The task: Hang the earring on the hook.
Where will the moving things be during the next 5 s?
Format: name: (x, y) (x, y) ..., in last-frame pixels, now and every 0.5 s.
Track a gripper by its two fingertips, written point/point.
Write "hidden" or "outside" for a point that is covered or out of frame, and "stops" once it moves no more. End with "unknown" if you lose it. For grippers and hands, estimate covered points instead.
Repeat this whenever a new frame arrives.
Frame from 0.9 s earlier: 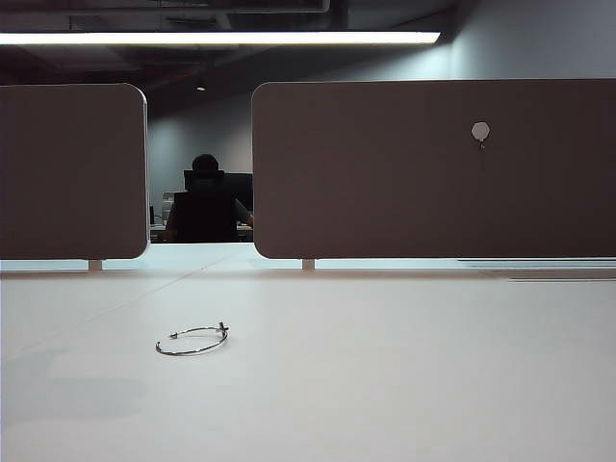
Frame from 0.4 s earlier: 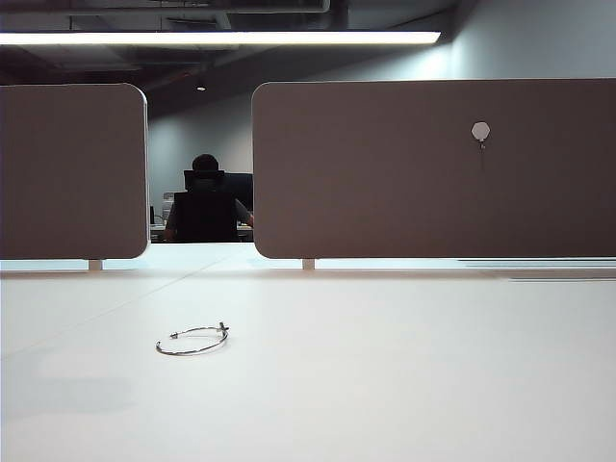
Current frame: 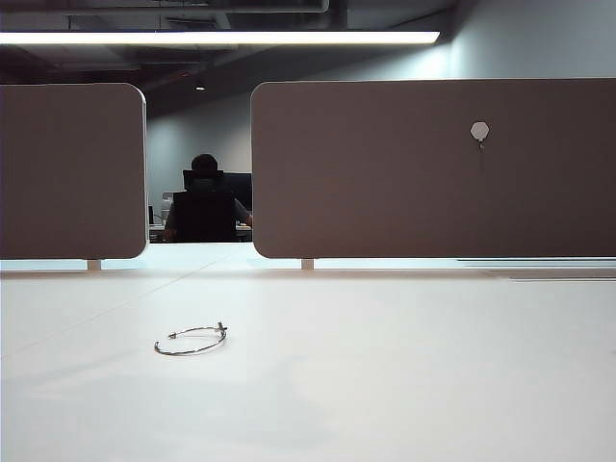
silver hoop earring: (192, 340) (192, 340) (192, 340) (192, 340) (193, 339) (193, 337) (193, 337) (193, 337) (233, 297) (390, 62) (477, 100)
robot's left gripper: outside (9, 38)/outside (6, 159)/(73, 123) outside/(60, 143) outside/(48, 160) outside/(45, 165) outside/(38, 173) outside/(36, 175) outside/(32, 178) (34, 81)/(102, 49) (167, 99)/(222, 70)
robot's right gripper: outside outside/(486, 33) (248, 153)/(318, 178) (195, 293)/(274, 290) (181, 349)/(264, 329) (172, 342)/(257, 328) (189, 320)/(267, 326) (188, 340)/(255, 338) (216, 346)/(220, 346) (416, 51)/(419, 50) (491, 89)/(493, 88)

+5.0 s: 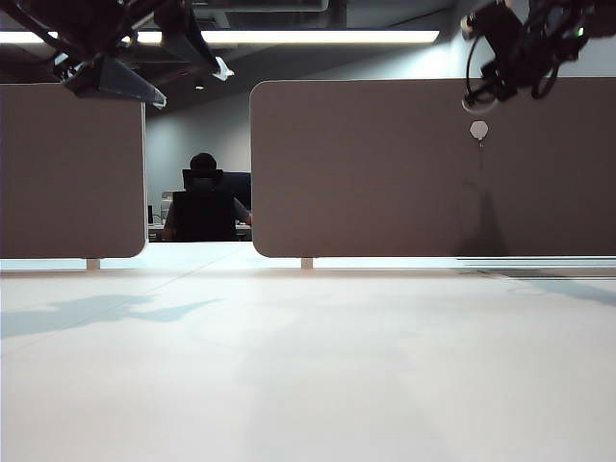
silver hoop earring: (479, 101) (481, 139) (481, 159) (479, 164) stops
robot's left gripper: (167, 101)/(223, 72) (176, 119)/(231, 92) (170, 143)/(226, 120) (168, 143)/(225, 122) (180, 63)/(183, 61) outside outside outside outside outside outside
robot's right gripper: (491, 91)/(494, 90) (491, 129)/(493, 127) (487, 147)/(489, 146) (475, 130)/(498, 117) (494, 114)/(495, 114) (507, 38)/(508, 38) outside outside outside outside outside

